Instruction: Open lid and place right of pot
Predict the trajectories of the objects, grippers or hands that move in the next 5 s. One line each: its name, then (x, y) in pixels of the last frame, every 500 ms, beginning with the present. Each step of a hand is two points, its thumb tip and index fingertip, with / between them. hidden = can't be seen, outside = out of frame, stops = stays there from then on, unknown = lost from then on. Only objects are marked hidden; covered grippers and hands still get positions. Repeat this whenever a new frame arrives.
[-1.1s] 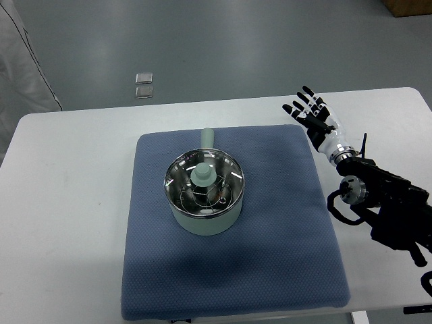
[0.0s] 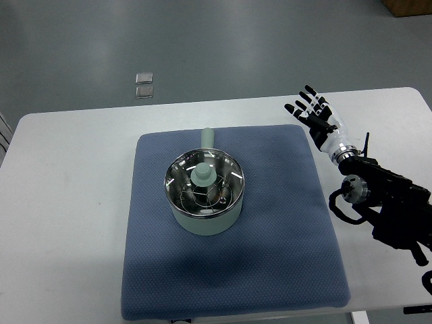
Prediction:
white and black robot hand: (298, 116)/(286, 106) (300, 111)/(286, 100) (255, 109)/(234, 68) (229, 136)/(184, 104) (228, 163)/(169, 151) (233, 173)/(177, 169) (227, 169)/(181, 167) (227, 172)/(181, 169) (229, 171)/(185, 168) (229, 175)/(188, 170) (229, 171)/(191, 173)

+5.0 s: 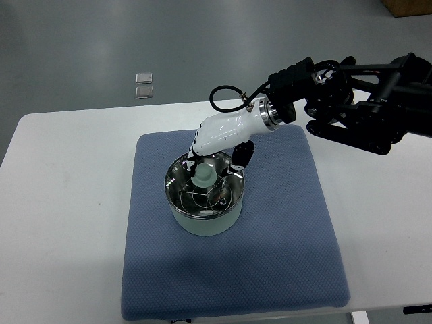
glass lid with green knob: (205, 184) (205, 187) (205, 188) (206, 184) (204, 179) (206, 157) (224, 151) (251, 164) (278, 177) stops
white and black robot hand: (229, 171)/(191, 173) (220, 175)/(192, 177) (215, 176)/(193, 178) (215, 171)/(193, 174) (213, 165)/(191, 168) (217, 144)/(194, 145) (236, 139)/(213, 138) (261, 154)/(241, 151) (287, 169)/(268, 165) (285, 170)/(257, 151) (280, 143)/(254, 98)

